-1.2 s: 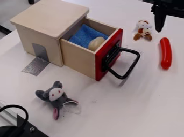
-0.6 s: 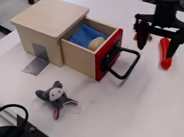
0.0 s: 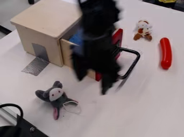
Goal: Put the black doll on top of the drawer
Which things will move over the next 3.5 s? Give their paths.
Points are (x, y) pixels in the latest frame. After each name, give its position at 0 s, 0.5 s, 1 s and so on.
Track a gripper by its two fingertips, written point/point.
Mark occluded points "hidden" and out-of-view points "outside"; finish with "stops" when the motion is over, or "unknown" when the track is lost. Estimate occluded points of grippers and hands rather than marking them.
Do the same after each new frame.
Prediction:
dark gray plush doll: (56, 98) (56, 98) (58, 98) (60, 99) (62, 95) (59, 63) (60, 27) (63, 1)
black robot gripper: (80, 80)/(103, 94) (49, 95)/(67, 107) (48, 98)/(67, 108) (50, 98)/(67, 107) (53, 95)/(65, 102) (50, 64)/(61, 69) outside outside

